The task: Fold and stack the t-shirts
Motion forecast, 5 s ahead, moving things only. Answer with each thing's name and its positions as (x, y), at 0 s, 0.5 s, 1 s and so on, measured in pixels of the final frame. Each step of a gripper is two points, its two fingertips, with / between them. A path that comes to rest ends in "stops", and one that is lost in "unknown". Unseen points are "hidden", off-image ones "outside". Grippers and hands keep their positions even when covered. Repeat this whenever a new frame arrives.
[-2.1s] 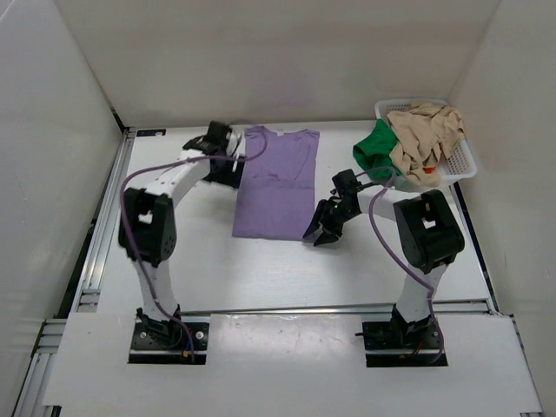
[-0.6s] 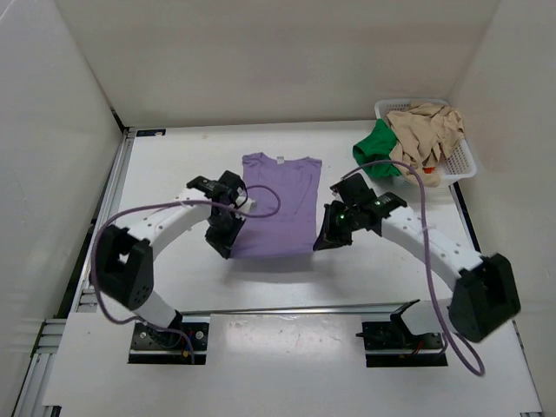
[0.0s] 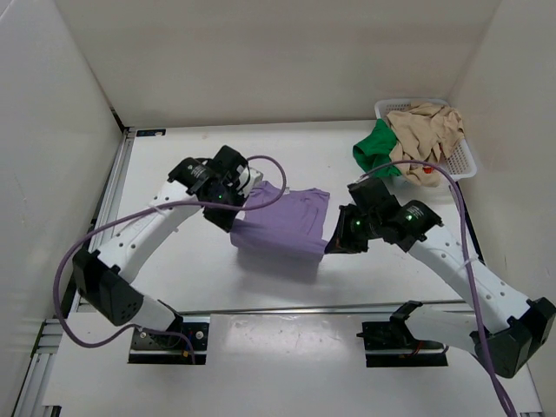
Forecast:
purple t-shirt: (282, 222) (281, 221) (282, 218) (275, 211) (275, 211) (275, 210) (275, 209) (273, 209) (269, 208) (191, 180) (168, 167)
robot's left gripper: (227, 229)/(227, 229) (235, 197)/(235, 197) (244, 191)/(244, 191) (219, 173)/(235, 178) (232, 177)/(235, 177) (231, 185)/(237, 186) (219, 178)/(240, 181) (231, 215)/(247, 216) (233, 207)/(233, 207) (158, 183)/(158, 183) (132, 165)/(133, 165)
robot's right gripper: (327, 249)/(327, 249) (329, 214)/(329, 214) (332, 203)/(332, 203) (337, 183)/(344, 187) (302, 187)/(302, 187) (313, 185)/(313, 185) (318, 184)/(318, 184) (331, 199)/(331, 199) (348, 199)/(348, 199) (356, 202)/(357, 203) (361, 205)/(361, 205)

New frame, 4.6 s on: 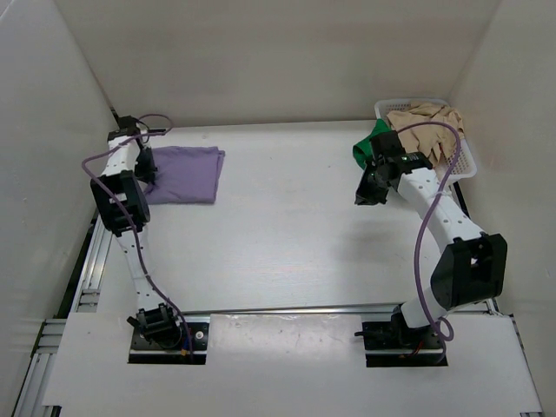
purple t-shirt: (181, 175) (165, 165) (154, 157) (153, 156) (152, 155) (154, 152) stops
beige t-shirt: (423, 140) (423, 140) (423, 140) (423, 140) (423, 140) (423, 140) (423, 140) (423, 140) (426, 122) (372, 149) (284, 212)
robot's left gripper: (152, 182)/(152, 182) (130, 162)/(131, 162) (111, 164)/(130, 159) (111, 142)/(132, 137) (138, 167)/(154, 164) (138, 154)/(160, 151) (124, 129)/(151, 124) (123, 143)/(152, 137) (109, 172)/(141, 165) (105, 218)/(139, 209) (121, 228)/(154, 222)
robot's right gripper: (357, 202)/(358, 202) (361, 204)/(361, 204) (359, 208)/(360, 208) (356, 209)/(357, 209) (357, 213)/(358, 213) (356, 195)/(365, 197) (420, 139)/(435, 151) (416, 155)/(416, 155) (455, 86)/(455, 86) (324, 73)/(324, 73) (294, 209)/(310, 209)

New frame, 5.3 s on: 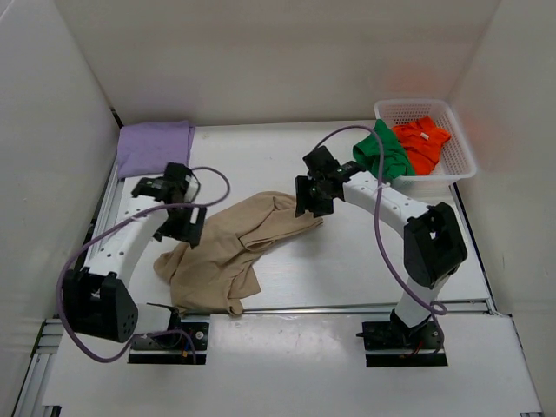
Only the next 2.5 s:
beige t-shirt: (229, 251) (241, 217) (253, 183) (266, 162) (283, 219) (286, 233)
robot's left gripper: (162, 240)/(191, 245) (173, 272)/(198, 282) (189, 220)/(189, 220) (166, 160)/(166, 160) (172, 159)/(205, 165) (197, 226)/(221, 241)
robot's right gripper: (297, 215)/(313, 215) (306, 210)/(321, 213) (305, 209)/(305, 209) (373, 137)/(373, 137) (352, 134)/(352, 134) (336, 176)/(336, 176)

